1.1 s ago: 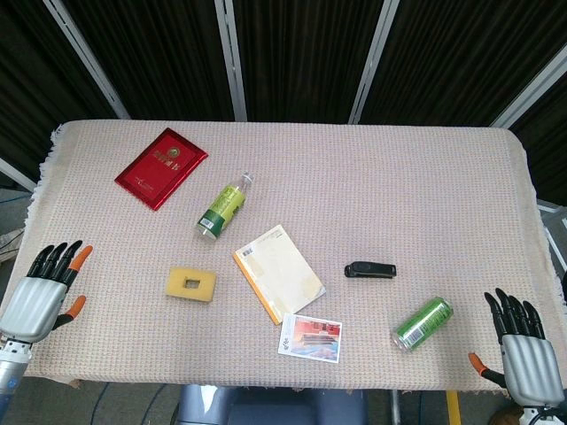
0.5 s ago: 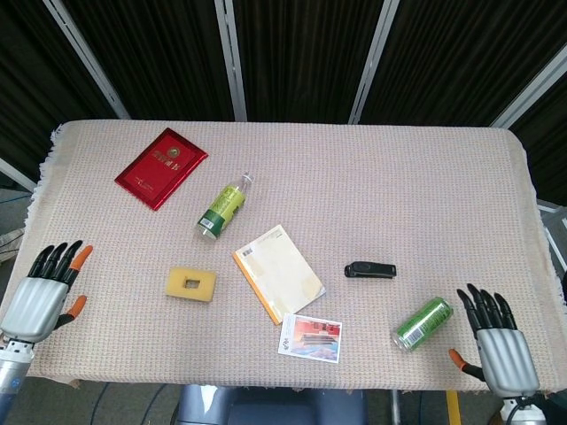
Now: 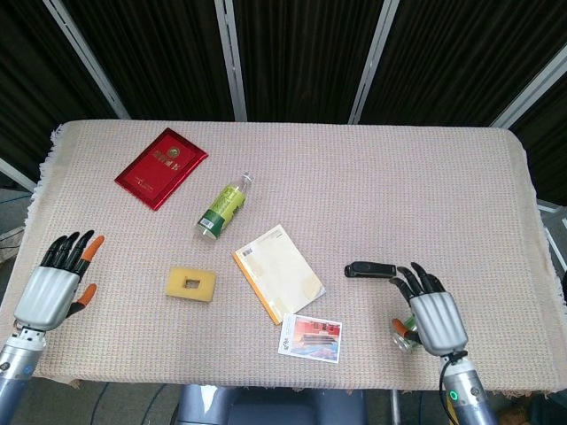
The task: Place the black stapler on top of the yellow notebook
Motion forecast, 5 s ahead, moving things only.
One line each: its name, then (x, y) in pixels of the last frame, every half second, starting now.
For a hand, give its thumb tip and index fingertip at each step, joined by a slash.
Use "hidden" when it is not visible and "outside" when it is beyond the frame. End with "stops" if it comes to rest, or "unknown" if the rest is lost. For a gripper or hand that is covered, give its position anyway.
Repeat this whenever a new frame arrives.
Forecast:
black stapler: (370, 270) (370, 270) (370, 270) (370, 270) (371, 271) (368, 267) (335, 276) (300, 287) (282, 286) (277, 282) (283, 278)
left hand: (94, 285)/(103, 237) (97, 283)/(105, 236) (96, 280)/(106, 232) (98, 280)/(107, 233) (99, 281)/(108, 234) (99, 280)/(109, 233) (103, 281)/(114, 234) (106, 282)/(117, 235) (102, 280)/(112, 234) stops
right hand: (393, 321)/(390, 280) (370, 299)/(369, 263) (373, 282)/(369, 251) (376, 278)/(376, 251) (372, 280)/(376, 263) (369, 277)/(372, 260) (337, 285)/(341, 267) (301, 295)/(305, 277) (282, 294)/(284, 276) (276, 290)/(279, 273) (283, 286)/(285, 268)

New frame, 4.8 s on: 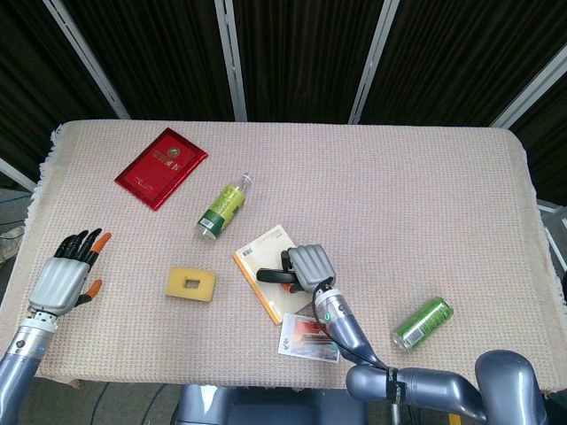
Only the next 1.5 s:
right hand: (283, 284)/(285, 267) (284, 289)/(284, 269) (291, 289)/(283, 244) (363, 286)/(359, 230)

